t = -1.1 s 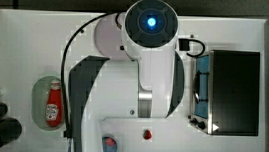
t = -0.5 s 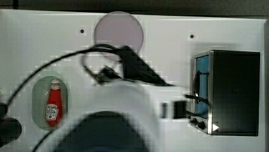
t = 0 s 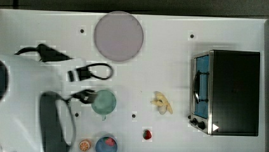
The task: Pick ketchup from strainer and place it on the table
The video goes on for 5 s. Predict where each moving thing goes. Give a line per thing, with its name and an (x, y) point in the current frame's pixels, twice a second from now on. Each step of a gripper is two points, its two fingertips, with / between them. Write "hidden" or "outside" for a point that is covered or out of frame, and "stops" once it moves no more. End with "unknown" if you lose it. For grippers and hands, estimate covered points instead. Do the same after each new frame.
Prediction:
red ketchup bottle: hidden hidden hidden (55, 104) (57, 104) (55, 104) (49, 102) (39, 99) (39, 93) (87, 79) (129, 70)
gripper: (87, 93)/(61, 80) (48, 104)/(23, 101) (42, 106)/(20, 106) (61, 104)/(42, 105) (64, 105)/(46, 104) (60, 106)/(48, 106) (44, 110)/(30, 108) (25, 114)/(9, 113) (40, 89)/(23, 86) (100, 70)/(85, 65) (139, 70)/(124, 66)

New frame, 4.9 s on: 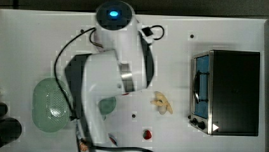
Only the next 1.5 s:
gripper: (134, 69)/(119, 65) (145, 75)/(131, 72) (147, 89)/(134, 85) (149, 88)/(131, 84)

